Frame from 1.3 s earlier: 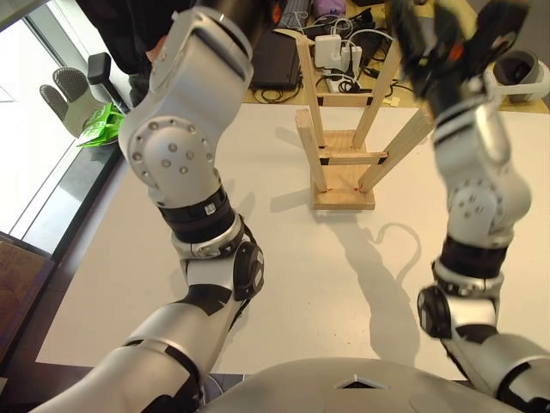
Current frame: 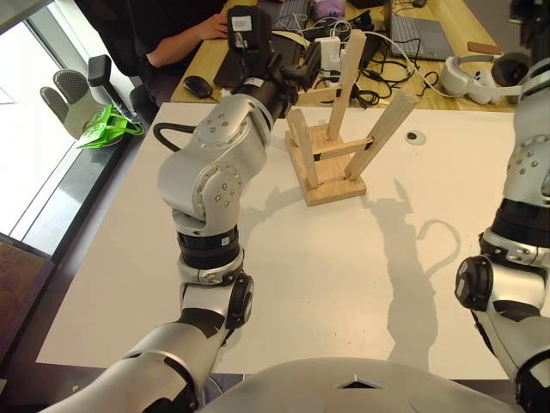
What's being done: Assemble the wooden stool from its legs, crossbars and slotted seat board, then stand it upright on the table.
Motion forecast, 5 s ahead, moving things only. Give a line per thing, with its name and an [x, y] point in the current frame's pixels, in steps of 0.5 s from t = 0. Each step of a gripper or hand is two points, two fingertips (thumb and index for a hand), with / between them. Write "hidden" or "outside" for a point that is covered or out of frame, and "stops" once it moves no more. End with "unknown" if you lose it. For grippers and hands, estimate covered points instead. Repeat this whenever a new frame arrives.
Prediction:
wooden stool: [333, 131] [333, 131] [330, 143] [333, 153] [334, 155] [338, 165] [336, 168] [336, 168] [352, 158] stops
left gripper: [273, 50]/[316, 41] [229, 129]/[244, 131] [251, 143]/[273, 145] [248, 158]/[267, 158] [204, 151]/[222, 151] [250, 152]/[269, 154] [221, 126]/[244, 127] [207, 117]/[231, 118] [200, 115]/[225, 116] [186, 119]/[210, 120] [201, 120]/[225, 121]
right gripper: outside [410, 108]/[428, 92] [394, 136]/[409, 127] [407, 145]/[419, 133] [447, 153]/[460, 144] [383, 129]/[398, 127] [437, 83]/[475, 70] [382, 169]/[428, 132] [474, 127]/[511, 117] [390, 199]/[407, 163] [366, 193]/[386, 169]

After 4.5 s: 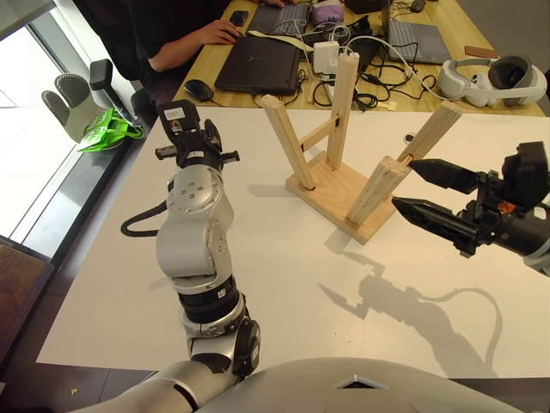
wooden stool: [352, 158] [352, 159] [374, 151] [394, 155] [403, 160] [405, 160] [405, 160] [392, 151] [379, 141] [365, 131] [364, 131]
left gripper: [185, 119]/[209, 120] [200, 120]/[224, 121] [203, 117]/[227, 118] [200, 115]/[225, 116] [197, 115]/[222, 116] [200, 118]/[225, 119] [209, 122]/[233, 123] [210, 134]/[234, 135] [210, 148]/[234, 147] [211, 161]/[235, 160] [255, 187]/[274, 187]
right gripper: [392, 200]/[408, 163] [367, 194]/[388, 169] [401, 144]/[420, 136] [431, 150]/[446, 149] [465, 148]/[486, 153] [454, 140]/[473, 154] [397, 152]/[395, 177] [384, 155]/[394, 170] [375, 158]/[398, 161] [365, 160]/[403, 153] [416, 189]/[451, 195]
human hand on the left: [233, 28]/[242, 35] [231, 26]/[239, 33] [232, 20]/[238, 16] [234, 24]/[241, 25] [233, 27]/[242, 33] [232, 19]/[241, 20] [233, 8]/[241, 2] [233, 13]/[240, 11] [232, 19]/[240, 21] [232, 25]/[240, 32] [233, 31]/[241, 38]

